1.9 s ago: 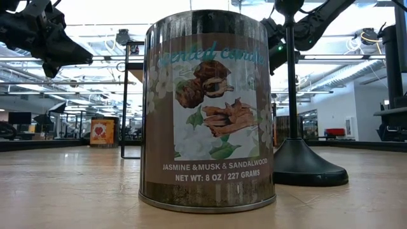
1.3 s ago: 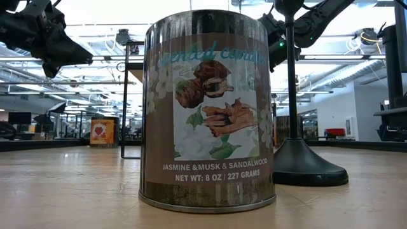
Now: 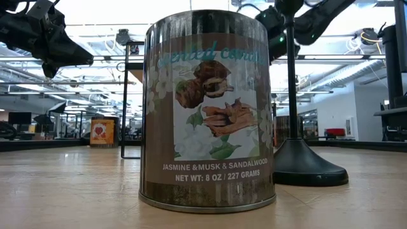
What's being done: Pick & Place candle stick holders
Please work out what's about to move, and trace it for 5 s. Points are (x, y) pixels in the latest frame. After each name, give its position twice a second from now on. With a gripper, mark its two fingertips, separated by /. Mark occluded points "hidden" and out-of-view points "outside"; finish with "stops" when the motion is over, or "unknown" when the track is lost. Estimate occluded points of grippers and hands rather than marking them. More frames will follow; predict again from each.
robot's right gripper: (220, 75)/(220, 75) (214, 82)/(214, 82) (214, 93)/(214, 93) (218, 95)/(218, 95) (225, 60)/(225, 60) outside outside outside outside outside outside

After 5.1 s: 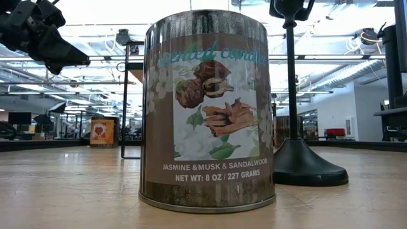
black candlestick holder: (298, 107) (298, 107) (299, 107) (291, 103) (345, 87) (319, 60) hidden hidden hidden hidden hidden
robot's right gripper: outside outside outside/(280, 5) (281, 7)/(281, 9) outside outside (321, 17)/(321, 18) (272, 4)/(272, 4) (237, 18)/(237, 18) (228, 30)/(229, 31) (227, 38)/(227, 39)

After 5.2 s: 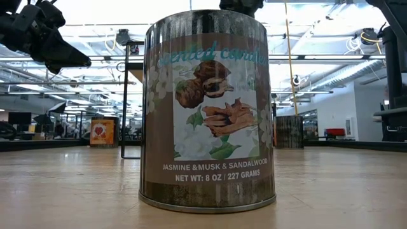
robot's left gripper: (91, 64)/(90, 61) (91, 64)/(90, 61) (91, 64)/(90, 61) (91, 64)/(90, 61) (91, 64)/(90, 61) (91, 64)/(90, 61) (92, 64)/(91, 62) (92, 64)/(91, 62) (92, 64)/(91, 62) (92, 64)/(91, 62) (96, 53)/(95, 49)
robot's right gripper: (227, 37)/(227, 37) (223, 35)/(224, 37) (216, 33)/(217, 35) (213, 22)/(214, 25) (234, 40)/(234, 40) (229, 69)/(229, 69) (222, 83)/(222, 83) (216, 85)/(216, 85) (211, 90)/(211, 90) (219, 75)/(219, 75) (249, 39)/(249, 39)

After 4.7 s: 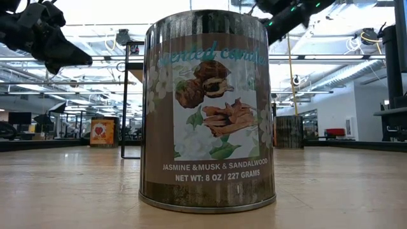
robot's left gripper: (93, 62)/(92, 60) (97, 47)/(96, 43) (102, 28)/(101, 24) (123, 41)/(124, 37) (120, 62)/(123, 60) (119, 78)/(123, 77) (108, 83)/(112, 82) (107, 89)/(111, 88) (111, 100)/(115, 98) stops
robot's right gripper: (230, 58)/(230, 58) (259, 31)/(259, 31) (284, 44)/(284, 44) (301, 33)/(301, 33) (309, 28)/(309, 28) (314, 29)/(314, 29) (314, 51)/(314, 51) (305, 62)/(305, 62) stops

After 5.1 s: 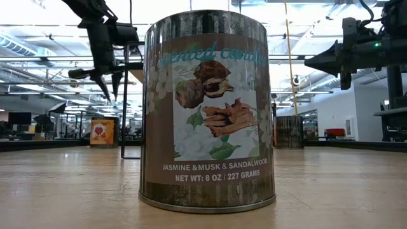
candle tin with orange label: (104, 132) (104, 132) (104, 132) (104, 132) (105, 132) (105, 132) (104, 119) (104, 81) (125, 48) hidden hidden
robot's left gripper: (111, 101)/(116, 100) (112, 107)/(118, 106) (115, 105)/(127, 103) (112, 123)/(126, 123) (116, 125)/(124, 125) (120, 125)/(120, 125) (116, 114)/(116, 114) (111, 75)/(111, 75) (135, 37)/(135, 37) (169, 36)/(169, 36) (179, 40)/(179, 40)

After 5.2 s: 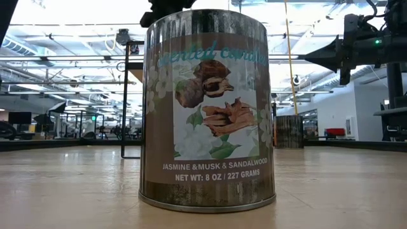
robot's left gripper: (181, 40)/(181, 40) (187, 39)/(187, 39) (187, 47)/(187, 47) (187, 47)/(188, 46) (187, 48)/(190, 45) (186, 29)/(190, 25) outside (152, 0)/outside (138, 21)/(140, 18) (119, 29)/(120, 25) (110, 36)/(112, 31)
robot's right gripper: (306, 57)/(306, 57) (306, 57)/(306, 57) (306, 57)/(306, 57) (306, 57)/(306, 57) (306, 57)/(306, 57) (306, 56)/(306, 56) (303, 54)/(303, 54) (291, 56)/(291, 56) (289, 69)/(289, 69) (296, 92)/(296, 92) (298, 101)/(298, 101)

